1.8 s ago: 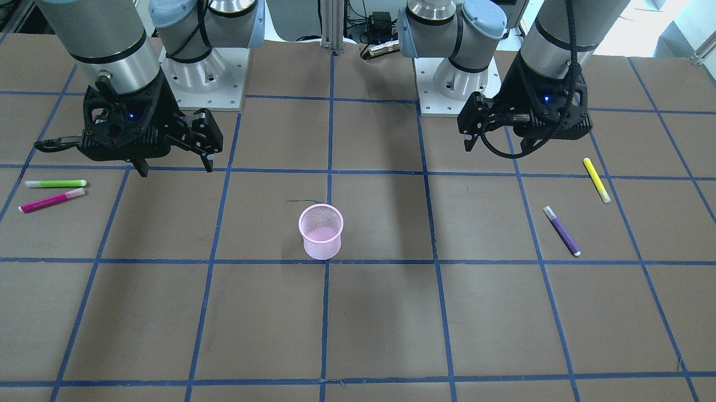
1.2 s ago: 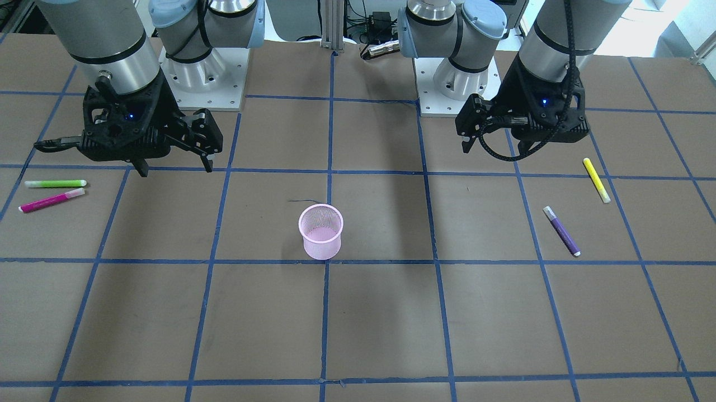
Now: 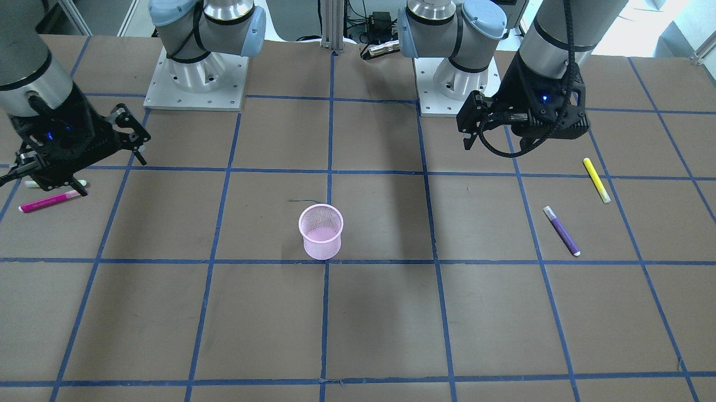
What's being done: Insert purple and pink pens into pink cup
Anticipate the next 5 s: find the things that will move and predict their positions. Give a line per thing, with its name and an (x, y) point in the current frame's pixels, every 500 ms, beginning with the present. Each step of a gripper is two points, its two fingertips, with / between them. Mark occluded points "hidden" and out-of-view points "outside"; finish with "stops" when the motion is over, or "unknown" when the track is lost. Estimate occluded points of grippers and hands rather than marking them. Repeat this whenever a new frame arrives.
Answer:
robot's left gripper: (519, 150)/(467, 147) (527, 154)/(475, 153) (539, 164)/(489, 165) (561, 175)/(516, 181) (599, 197)/(560, 209) (616, 218)/(586, 234) (600, 229)/(571, 245) (595, 237)/(566, 253) (589, 243)/(563, 258) (583, 246)/(562, 257) (577, 249)/(565, 255)
robot's right gripper: (143, 163)/(88, 190) (95, 154)/(57, 196) (57, 149)/(39, 194) (39, 149)/(35, 187) (39, 171)/(38, 203) (36, 185)/(35, 213) (36, 197)/(35, 224) (37, 197)/(37, 222) (37, 197)/(38, 219) (41, 198)/(41, 218) (42, 206)/(42, 212)

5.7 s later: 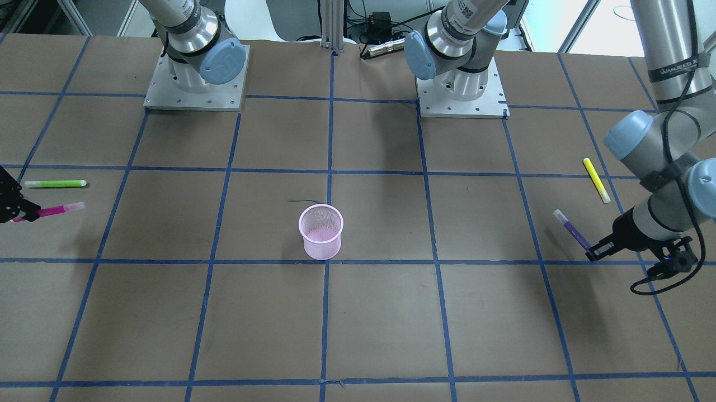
pink pen: (49, 212) (119, 217) (187, 221) (250, 216) (284, 217) (303, 220) (311, 224) (319, 228) (323, 227) stops
purple pen: (575, 233) (583, 232) (591, 231) (589, 230) (582, 231) (573, 232) (563, 233) (552, 234) (501, 242) (447, 249) (404, 250)
robot's left gripper: (593, 254)/(588, 257) (616, 255)/(610, 258) (615, 255)/(608, 258) (612, 255)/(605, 258) (604, 256)/(597, 259) (601, 256)/(593, 259) (585, 258)/(577, 261) (573, 262)/(565, 265) (537, 273)/(529, 276) (468, 279)/(460, 281) (396, 264)/(388, 266)
robot's right gripper: (37, 211)/(36, 217) (93, 220)/(92, 227) (187, 218)/(187, 225) (254, 209)/(253, 216) (276, 206)/(277, 213) (291, 213)/(293, 219) (296, 209)/(301, 230) (285, 199)/(293, 233) (219, 186)/(213, 225) (164, 152)/(136, 192) (172, 125)/(121, 158)

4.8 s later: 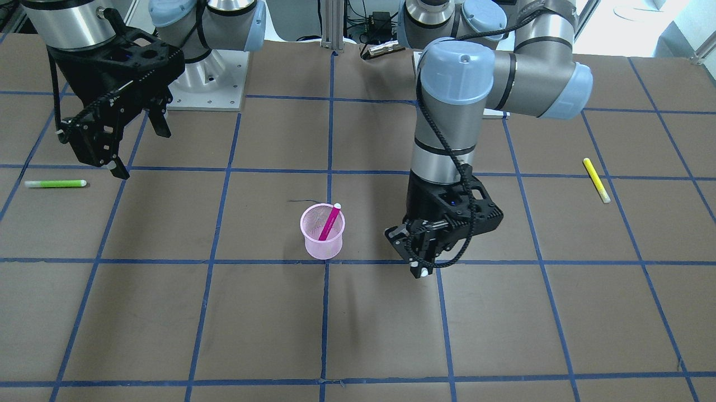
purple pen: (418, 254) (388, 247) (357, 240) (327, 233) stops
robot's left gripper: (428, 273)/(419, 275) (376, 254)/(367, 257) (355, 247)/(347, 251) (344, 247)/(336, 250) (342, 244)/(334, 247) (340, 240)/(324, 246) (349, 228)/(305, 243) (372, 234)/(326, 244) (438, 219)/(388, 220) (500, 178)/(449, 175) (517, 149)/(467, 147)
robot's right gripper: (163, 139)/(125, 177) (174, 118)/(114, 138) (177, 122)/(118, 119) stops

